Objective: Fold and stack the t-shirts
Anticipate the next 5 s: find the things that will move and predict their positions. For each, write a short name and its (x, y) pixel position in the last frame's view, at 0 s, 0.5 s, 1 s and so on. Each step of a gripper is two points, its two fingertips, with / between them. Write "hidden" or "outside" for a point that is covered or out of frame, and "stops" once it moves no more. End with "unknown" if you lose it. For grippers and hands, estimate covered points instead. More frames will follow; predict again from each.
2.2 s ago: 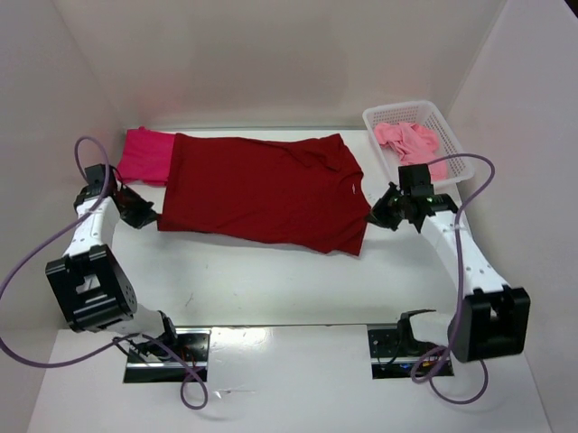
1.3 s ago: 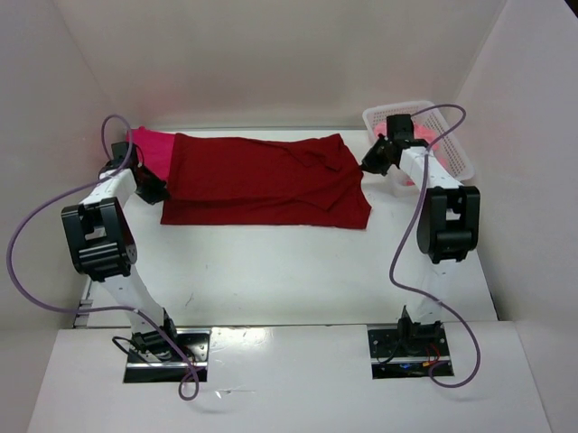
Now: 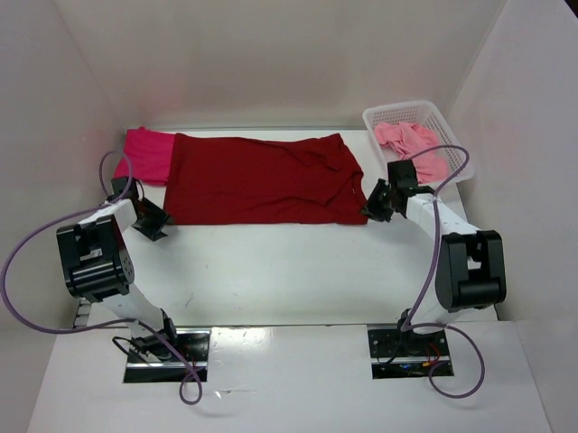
dark red t-shirt: (265, 180) (265, 180) (267, 185) (270, 201) (273, 215) stops
robot's left gripper: (166, 233)/(173, 224) (167, 226)/(170, 221) (168, 222)/(168, 222) (159, 237)/(159, 237) (142, 250)/(165, 231) (186, 192)/(187, 191) (191, 185)/(197, 180) (192, 190)/(199, 184) (195, 203)/(201, 198) (210, 204)/(217, 199) (208, 213)/(215, 208)
robot's right gripper: (360, 212)/(364, 214) (358, 223)/(364, 228) (363, 223)/(363, 223) (380, 233)/(380, 233) (380, 245)/(387, 253) (352, 210)/(352, 211) (349, 193)/(355, 198) (347, 192)/(347, 192) (342, 172)/(349, 177) (332, 187)/(342, 192) (334, 178)/(334, 178)

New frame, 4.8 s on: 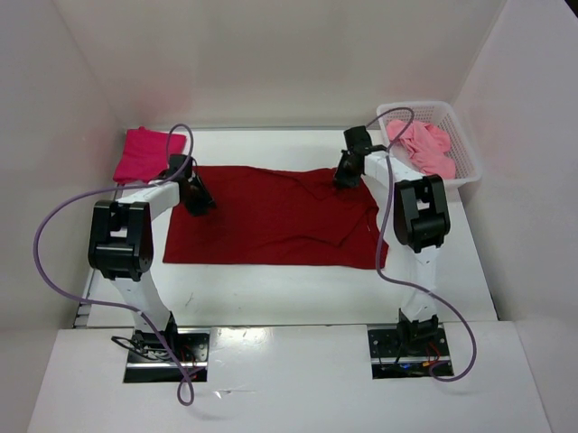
robot's left gripper: (209, 211)/(215, 207) (207, 214)/(214, 210) (204, 209)/(211, 205) (204, 217)/(211, 213) (205, 218)/(212, 213) (205, 222)/(213, 218) (208, 216)/(213, 213) (233, 225)/(238, 223) (234, 248)/(239, 247) stops
robot's right gripper: (335, 185)/(337, 186) (329, 152)/(329, 152) (321, 143)/(322, 143) (318, 166)/(326, 170) (315, 165)/(317, 166) (299, 138)/(307, 142) (307, 142)/(307, 142) (349, 195)/(353, 197) (336, 240)/(345, 246) (333, 241)/(338, 244) (327, 221)/(327, 221)

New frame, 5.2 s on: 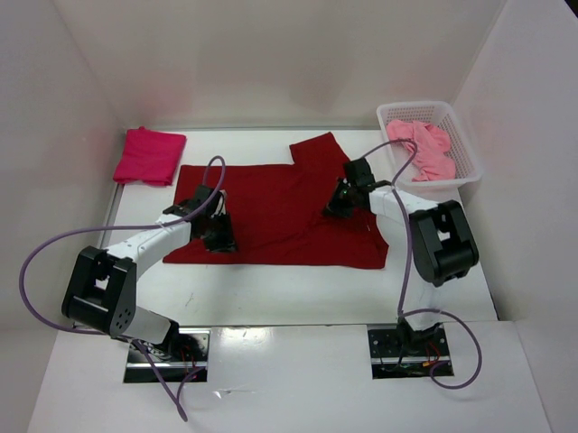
robot's left gripper: (231, 251)/(237, 249) (228, 223)/(235, 220) (197, 173)/(197, 173) (178, 166)/(186, 160) (176, 165)/(183, 161) (180, 167)/(186, 163) (185, 169)/(185, 169) (185, 168)/(185, 168) (190, 166)/(190, 166) (189, 166)/(189, 166) (190, 171)/(190, 171)
robot's right gripper: (323, 213)/(323, 213) (307, 192)/(315, 196) (304, 156)/(304, 156) (303, 155)/(303, 155) (311, 145)/(311, 145) (309, 147)/(310, 147) (314, 132)/(322, 136) (328, 134)/(338, 138) (327, 137)/(336, 141) (328, 140)/(329, 141) (329, 130)/(329, 130)

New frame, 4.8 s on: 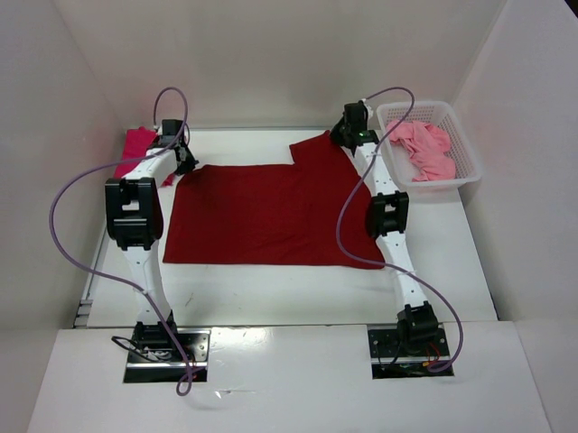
robot's right gripper: (329, 136)/(329, 136) (329, 135)/(329, 135) (340, 144)/(340, 144) (334, 148)/(334, 148) (327, 142)/(327, 142) (333, 147)/(333, 147) (365, 142)/(365, 142) (341, 183)/(344, 184) (324, 169)/(330, 171) (312, 175)/(319, 177) (317, 183)/(317, 183)

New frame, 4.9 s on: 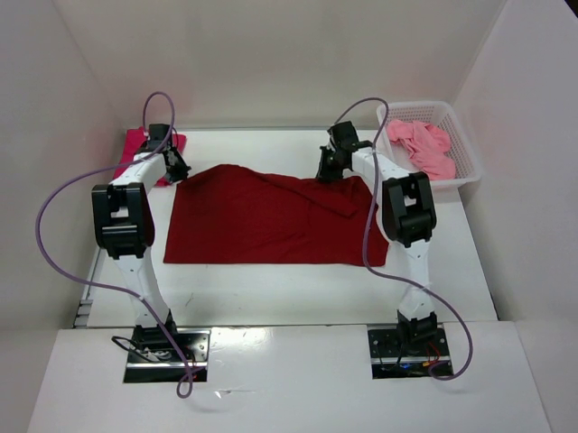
robot's left gripper: (184, 177)/(184, 177) (181, 178)/(181, 178) (173, 184)/(173, 184) (171, 199)/(171, 199) (154, 197)/(165, 191) (212, 205)/(219, 202) (225, 215)/(233, 213) (226, 216)/(234, 214) (227, 217)/(234, 214) (226, 205)/(234, 202) (227, 211)/(234, 208)
robot's right gripper: (316, 181)/(316, 181) (321, 187)/(321, 187) (323, 213)/(323, 213) (326, 231)/(326, 231) (328, 231)/(334, 232) (329, 220)/(333, 222) (323, 234)/(330, 236) (325, 238)/(326, 239) (314, 238)/(314, 238) (318, 237)/(320, 238) (347, 216)/(359, 223)

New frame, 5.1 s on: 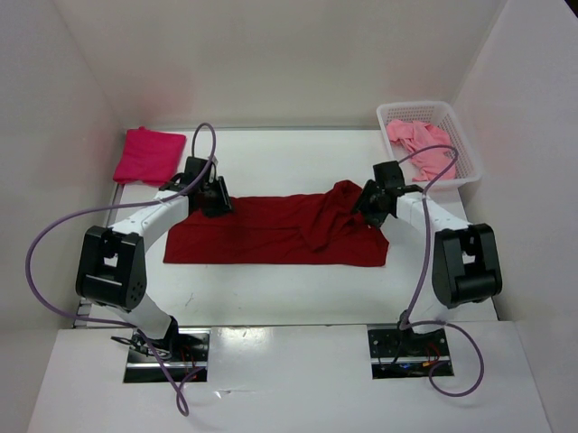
robot's left gripper: (227, 213)/(234, 210) (228, 212)/(235, 209) (229, 211)/(237, 209) (230, 211)/(238, 209) (231, 206)/(239, 203) (233, 197)/(240, 194) (231, 205)/(238, 202) (212, 202)/(219, 198) (219, 200)/(225, 197) (244, 210)/(248, 209) (241, 221)/(246, 220)
robot's right gripper: (352, 214)/(364, 221) (353, 218)/(358, 221) (350, 218)/(351, 219) (357, 222)/(357, 222) (360, 233)/(366, 238) (349, 199)/(357, 203) (356, 199)/(356, 199) (365, 205)/(369, 208) (353, 201)/(353, 201) (296, 253)/(308, 253) (304, 249)/(310, 249)

